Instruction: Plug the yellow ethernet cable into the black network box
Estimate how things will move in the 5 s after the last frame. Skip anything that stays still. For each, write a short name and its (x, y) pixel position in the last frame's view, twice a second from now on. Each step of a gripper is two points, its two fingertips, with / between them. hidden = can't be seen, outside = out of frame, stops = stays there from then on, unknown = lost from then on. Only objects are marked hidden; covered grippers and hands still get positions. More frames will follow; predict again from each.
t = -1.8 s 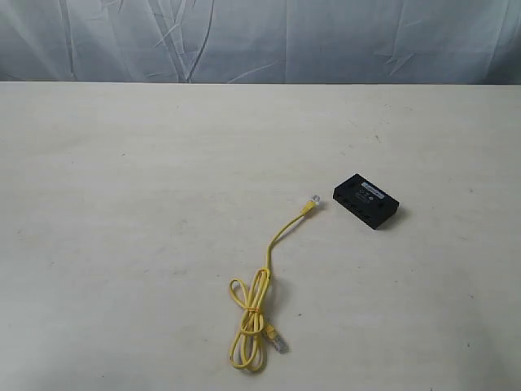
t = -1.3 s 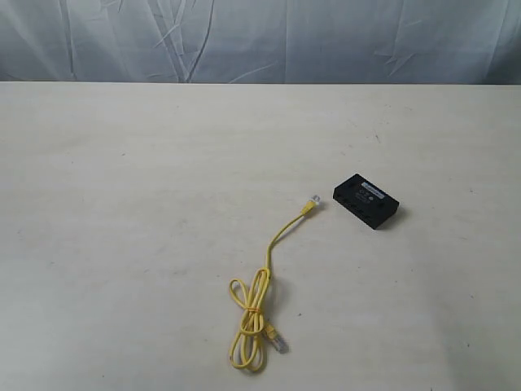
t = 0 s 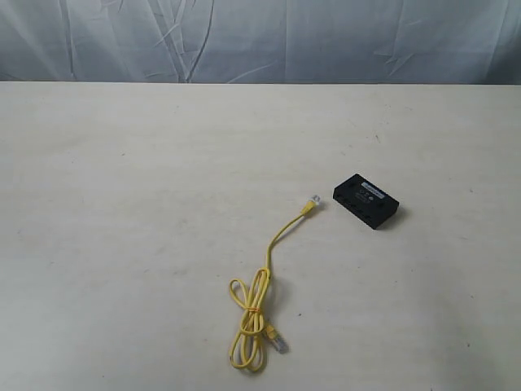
black network box: (366, 201) (366, 201) (366, 201) (366, 201) (366, 201) (366, 201) (366, 201) (363, 202) (356, 203) (352, 204) (351, 204)
robot's left gripper: outside outside outside (104, 140)/(104, 140) (163, 148)/(164, 149) (221, 165)/(221, 165) (233, 184)/(233, 184) (242, 189)/(242, 189) (249, 189)/(249, 189) stops
robot's right gripper: outside outside outside (499, 163)/(499, 163) (436, 156)/(436, 156) (396, 139)/(396, 139) (390, 166)/(390, 166) (384, 184)/(385, 184) (372, 196)/(372, 196) (385, 191)/(385, 191) (375, 193)/(375, 193)

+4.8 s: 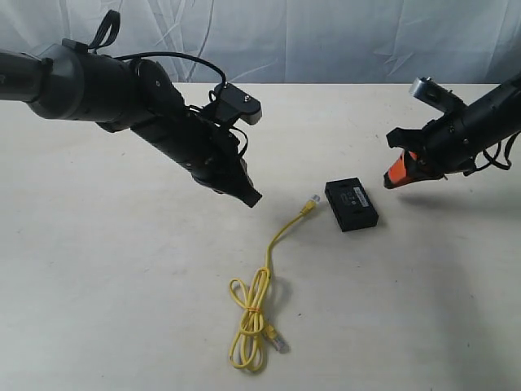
yellow ethernet cable: (259, 304) (259, 304) (259, 304) (259, 304) (259, 304) (259, 304) (259, 302) (259, 302) (237, 287) (202, 265) (204, 257)
robot's left gripper: (249, 189)/(249, 189) (249, 187)/(249, 187) (251, 194)/(251, 195) (282, 168)/(282, 169) (297, 194)/(304, 201) (285, 207)/(297, 222) (284, 213)/(296, 228) (286, 215)/(299, 228) (268, 213)/(269, 215) (276, 211)/(276, 214) (286, 217)/(286, 219)
robot's right gripper: (385, 182)/(385, 182) (367, 196)/(367, 196) (366, 195)/(366, 195) (366, 194)/(366, 195) (364, 191)/(364, 191) stops

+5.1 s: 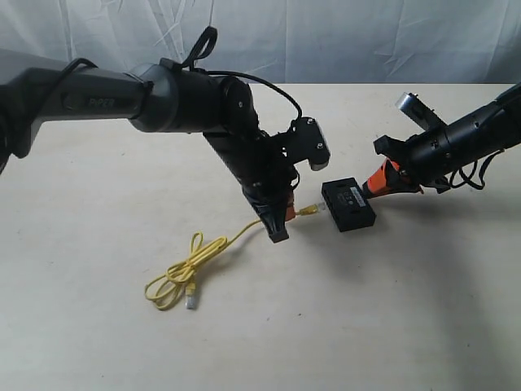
yellow ethernet cable: (206, 257) (215, 254) (221, 247) (219, 250) (218, 250) (216, 250) (212, 249) (210, 249) (211, 248) (213, 244) (213, 242)
robot's left gripper: (290, 214)/(291, 217) (295, 208)/(296, 211) (295, 201)/(296, 204) (293, 208)/(294, 211) (292, 209)/(293, 211) (290, 207)/(290, 209) (281, 204)/(281, 206) (286, 197)/(286, 199) (286, 203)/(286, 205) (288, 203)/(288, 205) (290, 201)/(290, 204)
robot's right gripper: (365, 190)/(365, 190) (364, 190)/(365, 190) (364, 190)/(365, 190) (364, 190)/(365, 190) (363, 188)/(363, 188) (356, 193)/(356, 193) stops

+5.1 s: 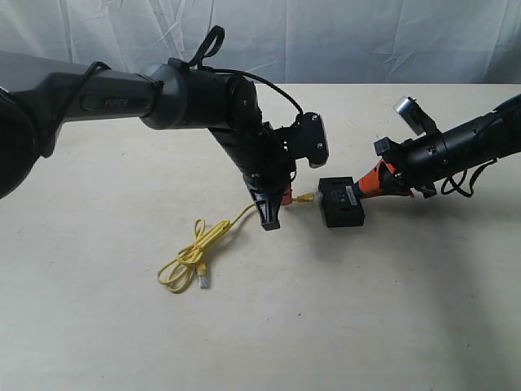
yellow ethernet cable: (213, 241) (205, 245) (204, 242) (206, 235) (205, 234) (206, 234) (208, 233) (200, 244) (194, 252) stops
black network box: (341, 202) (334, 203) (333, 203) (332, 203) (332, 203) (332, 203) (332, 203) (327, 208) (323, 211) stops
robot's left gripper: (290, 200)/(290, 202) (286, 206)/(286, 209) (284, 205)/(284, 207) (289, 197)/(288, 199) (290, 198)/(290, 200) (289, 197)/(289, 199) (291, 194)/(291, 196) (297, 188)/(298, 196) (298, 176)/(299, 194) (258, 151)/(259, 155) (235, 122)/(235, 123)
robot's right gripper: (354, 193)/(354, 193) (345, 195)/(345, 195) (343, 195)/(344, 195) (342, 196)/(342, 196) (340, 196)/(340, 196) (341, 193)/(342, 193) (342, 193)/(342, 193) (337, 196)/(337, 196) (335, 197)/(335, 197) (343, 178)/(344, 178) (381, 160)/(381, 160)

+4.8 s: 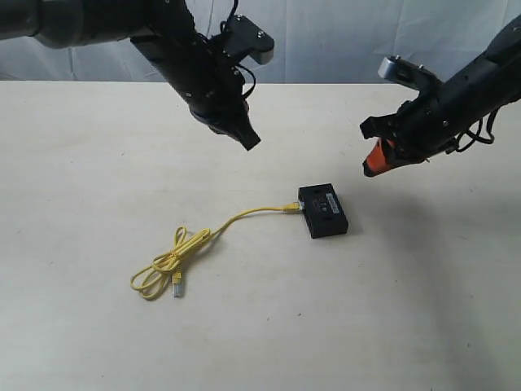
robot's left gripper: (246, 134)/(246, 134) (217, 117)/(217, 117) (76, 53)/(77, 53) outside outside outside outside outside stops
robot's right gripper: (366, 169)/(366, 169) (399, 155)/(400, 155) (496, 115)/(496, 115) outside outside outside outside outside outside outside outside

